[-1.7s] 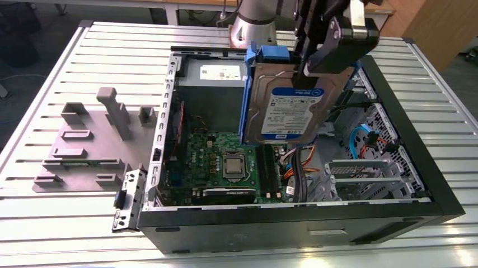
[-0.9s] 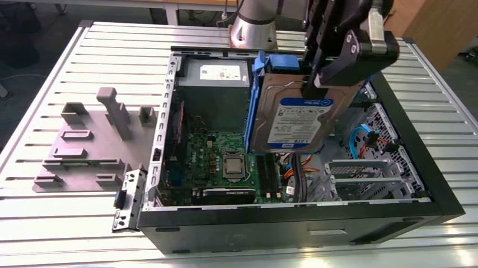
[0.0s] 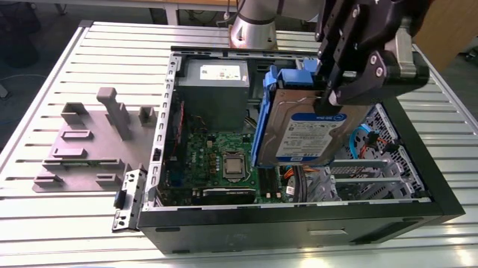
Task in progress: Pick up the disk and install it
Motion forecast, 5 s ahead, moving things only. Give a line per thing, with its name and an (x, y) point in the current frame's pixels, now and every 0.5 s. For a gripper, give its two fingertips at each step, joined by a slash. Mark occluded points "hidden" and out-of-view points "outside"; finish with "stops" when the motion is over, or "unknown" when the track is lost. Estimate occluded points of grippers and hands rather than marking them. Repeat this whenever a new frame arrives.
hard drive in blue caddy: (310, 124) (316, 129) (323, 132) (336, 132) (349, 132) (363, 131) (376, 129) (386, 127) (392, 128) (397, 128) (403, 128)
black two-finger gripper: (325, 113)/(323, 105) (331, 120)/(329, 111) (339, 124)/(337, 115) (354, 124)/(352, 115) (369, 124)/(366, 115) (385, 124)/(382, 115) (399, 122)/(396, 114) (411, 121)/(408, 113) (418, 121)/(414, 113) (424, 122)/(420, 114) (431, 123)/(426, 115)

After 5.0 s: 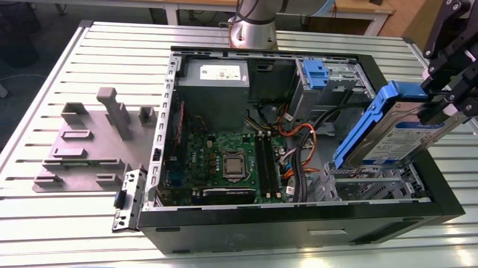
hard drive in blue caddy: (403, 128) (402, 129) (399, 132) (396, 136) (393, 139) (391, 142) (387, 146) (383, 150) (379, 154) (376, 158) (373, 161)
black two-finger gripper: (431, 123)/(426, 115) (430, 124)/(426, 116) (427, 127)/(423, 119) (423, 131)/(418, 123) (419, 134)/(415, 126) (416, 138)/(411, 130) (411, 142)/(407, 134) (406, 146)/(402, 138) (401, 150)/(397, 142) (397, 154)/(393, 146) (393, 157)/(389, 149)

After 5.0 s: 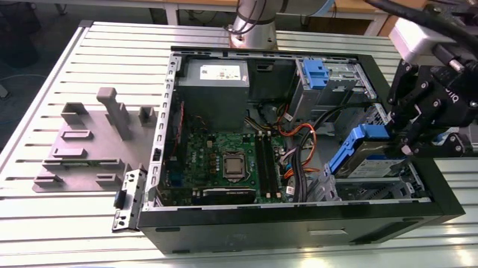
hard drive in blue caddy: (373, 161) (370, 164) (367, 167) (364, 170) (362, 172) (361, 173) (360, 174) (356, 179) (350, 185) stops
black two-finger gripper: (393, 157)/(389, 149) (390, 161)/(386, 153) (386, 165)/(382, 156) (382, 167)/(378, 160) (379, 170)/(375, 162) (378, 171)/(375, 163) (377, 172)/(374, 164) (378, 173)/(370, 158) (378, 174)/(366, 150) stops

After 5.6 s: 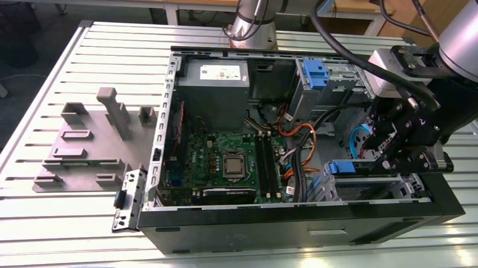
black two-finger gripper: (377, 171)/(364, 147) (379, 169)/(366, 145) (379, 169)/(367, 144) (379, 169)/(367, 144) (379, 168)/(366, 143) (378, 166)/(366, 142) (378, 164)/(365, 140) (379, 160)/(366, 137) (377, 155)/(364, 132) (375, 151)/(363, 128) (374, 147)/(362, 124)

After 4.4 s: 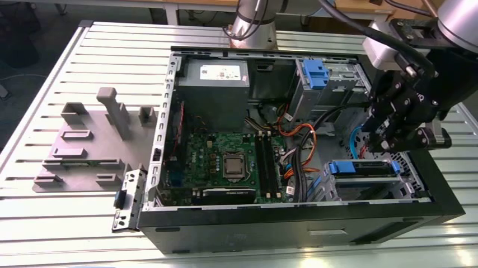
black two-finger gripper: (376, 152)/(363, 129) (374, 148)/(362, 125) (375, 145)/(363, 122) (377, 143)/(365, 121) (380, 145)/(368, 123) (379, 148)/(367, 126) (379, 149)/(367, 127) (378, 149)/(367, 128) (378, 148)/(369, 131) (377, 146)/(370, 134) (376, 145)/(372, 137)

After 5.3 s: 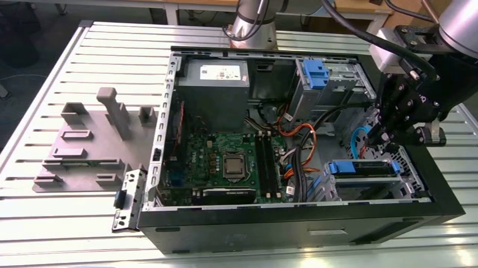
black two-finger gripper: (376, 144)/(373, 139) (376, 145)/(373, 141) (376, 147)/(373, 142) (376, 147)/(373, 143) (376, 148)/(373, 143) (376, 148)/(373, 144) (376, 150)/(373, 145) (377, 152)/(374, 147) (379, 155)/(376, 151) stops

